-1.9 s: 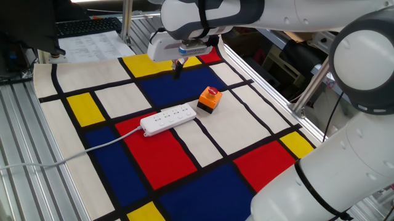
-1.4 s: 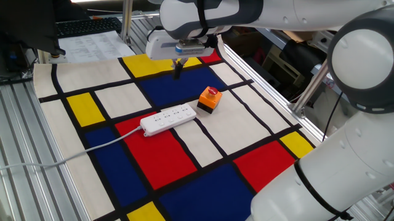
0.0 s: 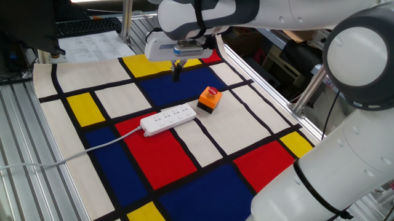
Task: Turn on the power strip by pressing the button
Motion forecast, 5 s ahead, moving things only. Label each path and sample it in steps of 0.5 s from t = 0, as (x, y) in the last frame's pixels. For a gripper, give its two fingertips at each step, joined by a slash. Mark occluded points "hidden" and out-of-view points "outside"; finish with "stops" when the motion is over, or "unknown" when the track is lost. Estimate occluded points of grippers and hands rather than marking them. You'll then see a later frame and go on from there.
gripper: (175, 81)/(175, 81) (175, 81)/(175, 81) (174, 85)/(174, 85) (176, 90)/(176, 90) (175, 95)/(175, 95) (176, 100)/(176, 100) (176, 104)/(176, 104) stops

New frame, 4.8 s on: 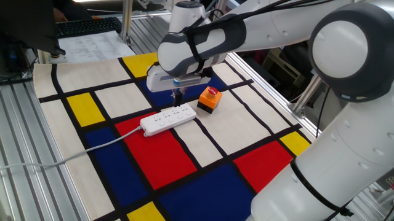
gripper: (177, 106)/(177, 106) (177, 106)/(177, 106) (176, 106)/(176, 106) (172, 112)/(172, 112) (168, 114)/(168, 114) (167, 116)/(167, 116) (167, 117)/(167, 117) (167, 117)/(167, 117) (164, 118)/(164, 118) (160, 114)/(160, 114) (159, 116)/(159, 116)

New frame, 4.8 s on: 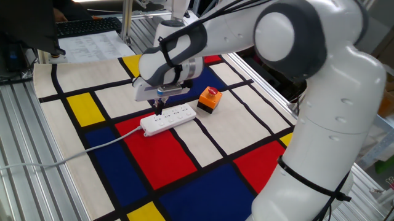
gripper: (158, 115)/(158, 115) (160, 118)/(160, 118) (163, 123)/(163, 123) stops

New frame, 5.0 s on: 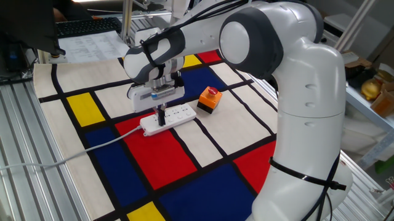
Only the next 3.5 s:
gripper: (163, 125)/(163, 125) (163, 126)/(163, 126) (163, 124)/(163, 124) (165, 120)/(165, 120) (166, 115)/(166, 115) (168, 101)/(168, 101) (169, 92)/(169, 92) (174, 93)/(174, 93)

